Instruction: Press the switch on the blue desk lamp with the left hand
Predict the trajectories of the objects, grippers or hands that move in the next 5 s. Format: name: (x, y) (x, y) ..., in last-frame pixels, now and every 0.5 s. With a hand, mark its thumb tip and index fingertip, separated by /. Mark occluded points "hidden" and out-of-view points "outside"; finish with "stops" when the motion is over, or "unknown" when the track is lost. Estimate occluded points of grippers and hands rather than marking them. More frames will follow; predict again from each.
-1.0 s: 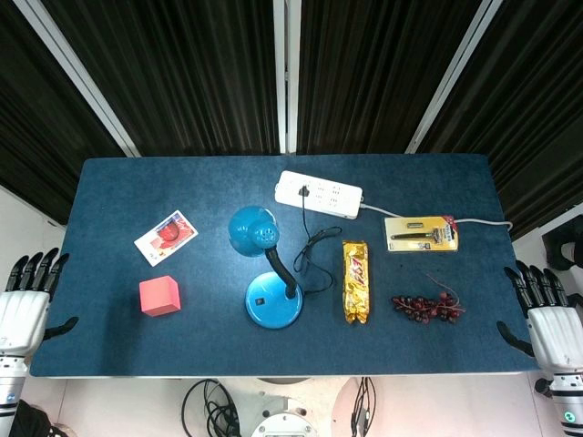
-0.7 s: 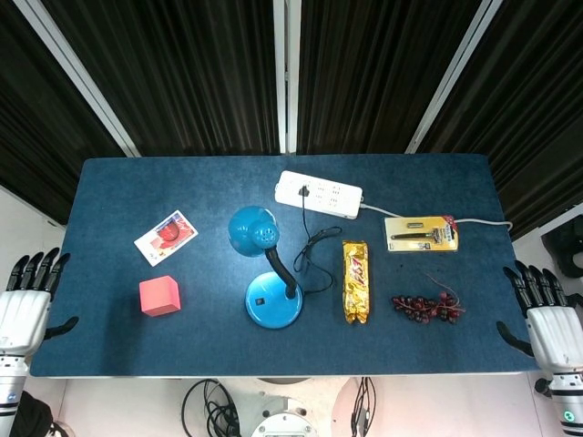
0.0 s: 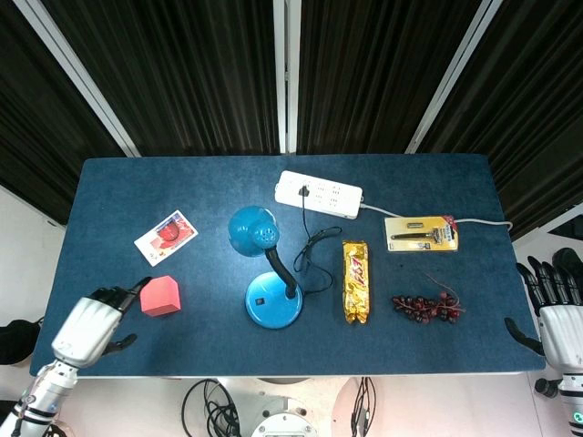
left hand: (136, 336)/(150, 278) (181, 336)/(207, 297) (207, 332)/(231, 296) (218, 332)/(243, 298) (225, 333)/(253, 300) (228, 332)/(257, 300) (230, 334)/(259, 301) stops
right hand: (507, 319)/(517, 264) (510, 316)/(524, 260) (515, 314)/(531, 259) (519, 314)/(536, 258) (524, 314)/(542, 258) (528, 313)/(547, 258) (529, 314)/(549, 259) (530, 314)/(550, 259) stops

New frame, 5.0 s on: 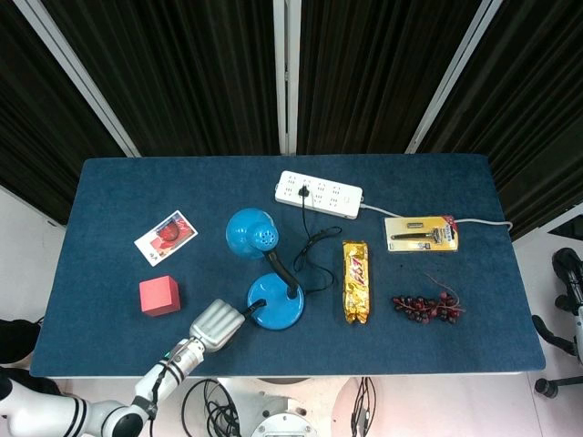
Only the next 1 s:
left hand: (234, 335)/(261, 302) (215, 322)/(237, 284) (119, 287)/(112, 249)
right hand: (534, 316)/(554, 261) (530, 316)/(551, 261) (520, 321)/(534, 265)

